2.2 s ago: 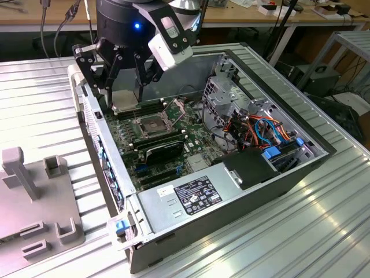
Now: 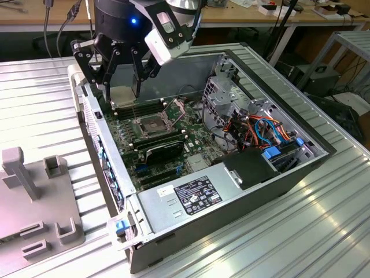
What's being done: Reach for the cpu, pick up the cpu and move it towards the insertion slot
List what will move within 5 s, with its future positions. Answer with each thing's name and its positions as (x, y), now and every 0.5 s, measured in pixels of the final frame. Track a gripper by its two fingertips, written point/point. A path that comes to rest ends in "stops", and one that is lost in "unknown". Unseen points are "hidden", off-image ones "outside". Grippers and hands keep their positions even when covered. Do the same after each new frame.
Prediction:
square silver CPU: (123, 96) (121, 93) (120, 91) (119, 88) (118, 85) (117, 83) stops
gripper: (134, 94)/(109, 97) (133, 91)/(108, 95) (132, 88)/(107, 91) (131, 86)/(106, 88) (129, 83)/(105, 85) (128, 80)/(104, 83) stops

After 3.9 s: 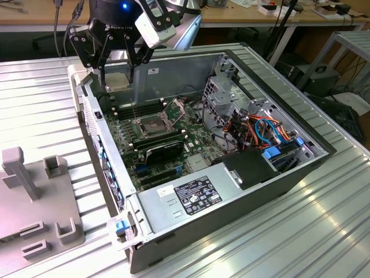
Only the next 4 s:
square silver CPU: (117, 82) (117, 81) (118, 81) (118, 79) (120, 77) (130, 74) (139, 73) (146, 70) (151, 67)
gripper: (128, 80)/(104, 83) (128, 79)/(105, 82) (129, 79)/(105, 82) (129, 78)/(106, 80) (129, 75)/(106, 77) (140, 73)/(118, 75) (149, 72)/(128, 74) (156, 68)/(136, 70) (160, 65)/(141, 67)

